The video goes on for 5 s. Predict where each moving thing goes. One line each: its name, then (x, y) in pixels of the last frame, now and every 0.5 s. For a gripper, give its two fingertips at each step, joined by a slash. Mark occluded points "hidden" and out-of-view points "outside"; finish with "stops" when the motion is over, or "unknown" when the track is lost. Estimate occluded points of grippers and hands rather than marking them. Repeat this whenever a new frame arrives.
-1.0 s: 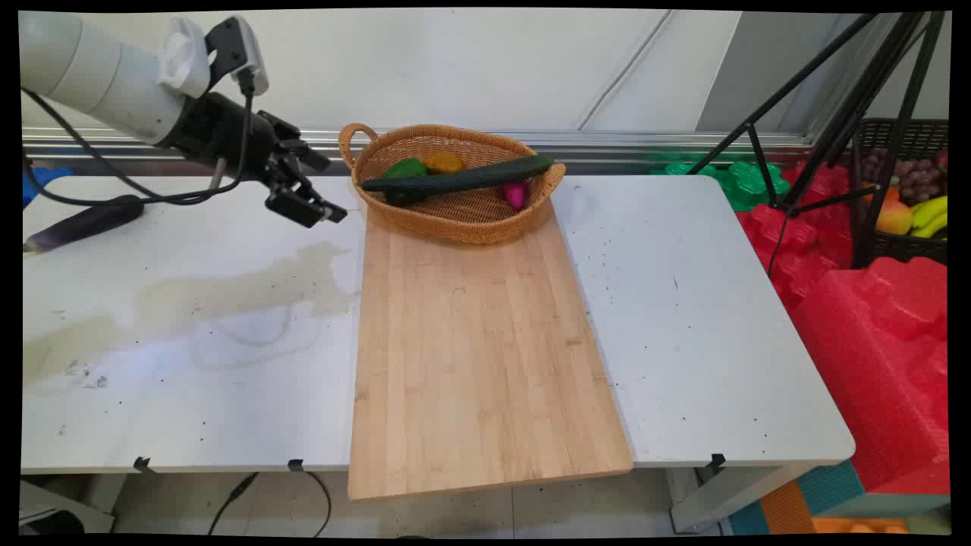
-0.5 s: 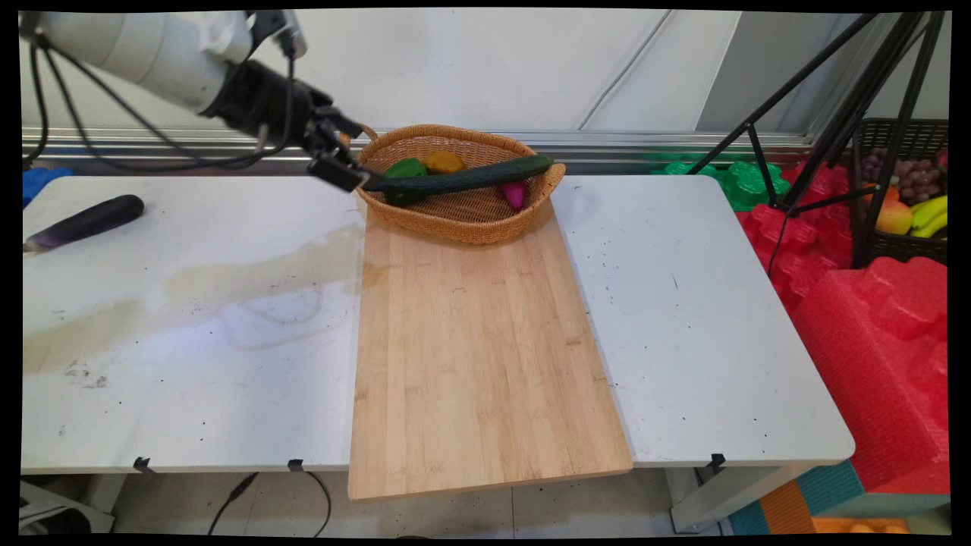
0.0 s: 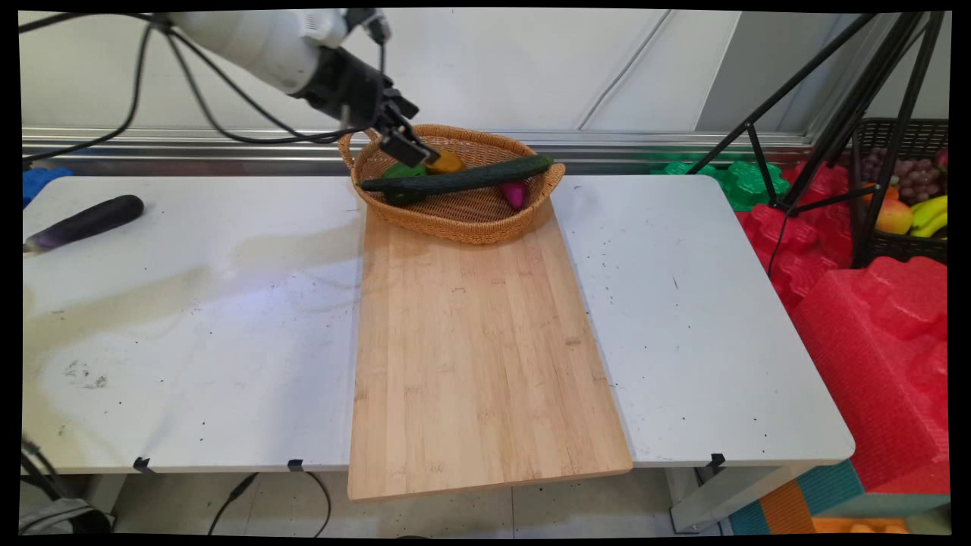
long dark green cucumber: (458, 179) (458, 179) (458, 179) (458, 179) (458, 177) (459, 161) (452, 169) (446, 185) (449, 233) (457, 262) (458, 281)
black two-finger gripper: (434, 159)/(417, 117) (460, 167)/(445, 124) (466, 188)/(458, 149) (470, 200)/(464, 164) (467, 189)/(464, 169) (465, 172)/(462, 154) (460, 182)/(456, 159) (456, 200)/(451, 174) (459, 250)/(456, 223) (466, 279)/(462, 252) (466, 297)/(463, 271)

